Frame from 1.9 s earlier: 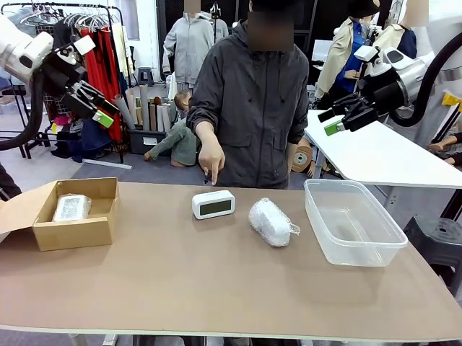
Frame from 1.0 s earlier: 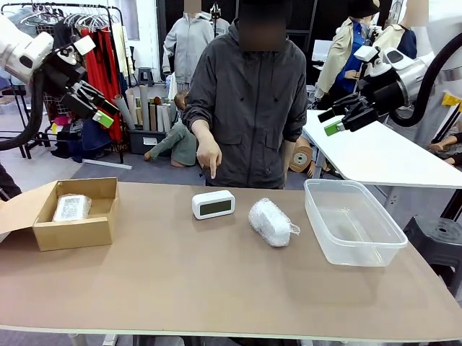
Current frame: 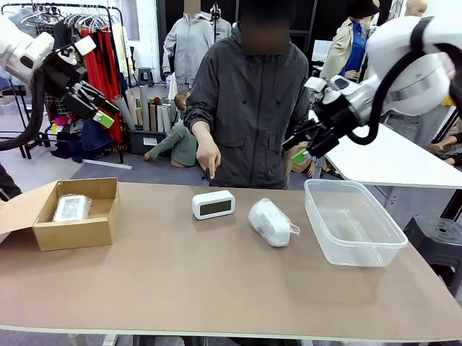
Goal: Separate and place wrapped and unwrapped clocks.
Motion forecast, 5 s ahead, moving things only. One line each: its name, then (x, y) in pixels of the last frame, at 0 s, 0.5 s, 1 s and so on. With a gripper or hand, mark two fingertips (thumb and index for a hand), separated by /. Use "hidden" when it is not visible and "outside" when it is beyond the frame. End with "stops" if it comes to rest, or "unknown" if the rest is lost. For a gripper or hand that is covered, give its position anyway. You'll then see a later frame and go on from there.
robot's right gripper: (284, 150)/(293, 161) (263, 159)/(270, 172) (261, 158)/(267, 171) (261, 158)/(268, 171) (256, 158)/(263, 172) (234, 156)/(241, 173) (226, 160)/(231, 178) (213, 170)/(219, 190) (211, 172)/(216, 192) (211, 172)/(216, 191) (208, 178)/(215, 196)

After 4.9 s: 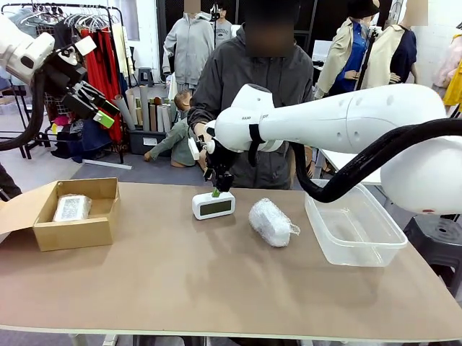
white digital clock: (214, 205) (214, 205) (214, 205) (214, 205) (214, 199) (214, 192) (221, 163) (228, 134) (231, 118) stops
hand on the left: (214, 167)/(208, 180) (214, 169)/(209, 182) (212, 174)/(207, 184) (210, 179)/(205, 186) (212, 177)/(207, 183) (213, 174)/(209, 180) outside outside outside outside outside
robot's right gripper: (208, 176)/(215, 195) (211, 181)/(218, 199) (216, 188)/(223, 205) (216, 195)/(222, 211) (217, 200)/(221, 209) (217, 188)/(220, 196) (221, 155)/(222, 163) (231, 129)/(232, 138) (235, 112)/(235, 121) stops

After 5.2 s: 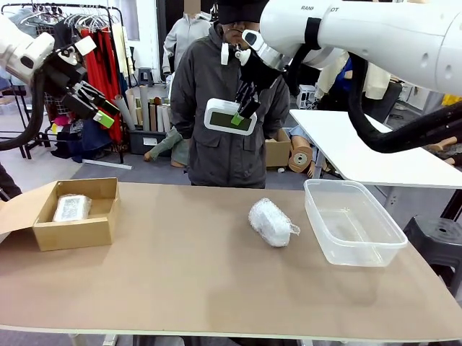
white digital clock: (230, 117) (230, 117) (241, 126) (290, 136) (341, 154) (357, 161) (363, 165) (363, 171) (360, 178) (357, 185) (356, 192)
robot's right gripper: (234, 113)/(235, 122) (234, 113)/(235, 122) (246, 124)/(245, 131) (297, 134)/(295, 139) (352, 151)/(347, 155) (374, 163)/(366, 167) (372, 165)/(365, 169) (372, 165)/(365, 169) (371, 171)/(362, 174) (364, 185)/(351, 187) (366, 193)/(351, 195)

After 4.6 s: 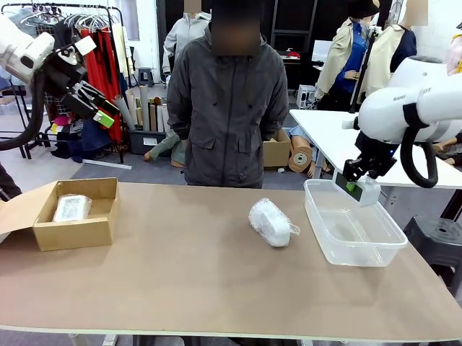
white digital clock: (357, 187) (356, 194) (355, 201) (353, 209) (348, 219) (351, 228) stops
robot's right gripper: (364, 185)/(351, 187) (366, 194)/(351, 195) (366, 195)/(351, 197) (358, 210)/(344, 209) (355, 220)/(340, 219) (358, 227)/(343, 227) (361, 229)/(342, 228) (367, 228)/(339, 229) (369, 225)/(341, 226) (368, 223)/(341, 224) (363, 191)/(342, 198)

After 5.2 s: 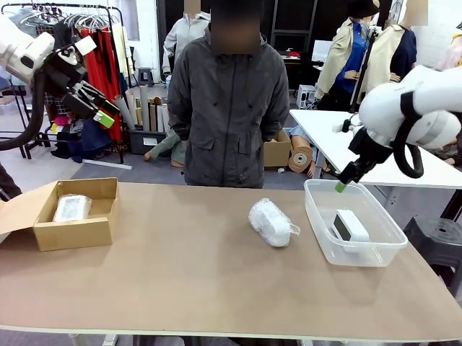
hand on the right: outside outside outside outside outside (265, 189)/(267, 197) (266, 195)/(270, 203) (282, 189)/(289, 194) (273, 183)/(281, 191) (265, 178)/(272, 189) (257, 172)/(264, 186)
robot's right gripper: (353, 179)/(338, 187) (334, 154)/(330, 162) (323, 132)/(322, 143) (322, 130)/(325, 140) stops

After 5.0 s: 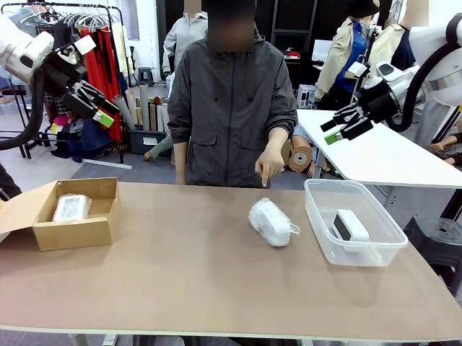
robot's left gripper: (111, 124)/(117, 113) (111, 124)/(117, 113) (111, 124)/(117, 113) (111, 129)/(118, 116) (142, 142)/(153, 128) (189, 164)/(195, 147) (204, 183)/(205, 165) (205, 182)/(206, 164) (205, 181)/(193, 162) (236, 179)/(210, 165) (243, 181)/(216, 169)

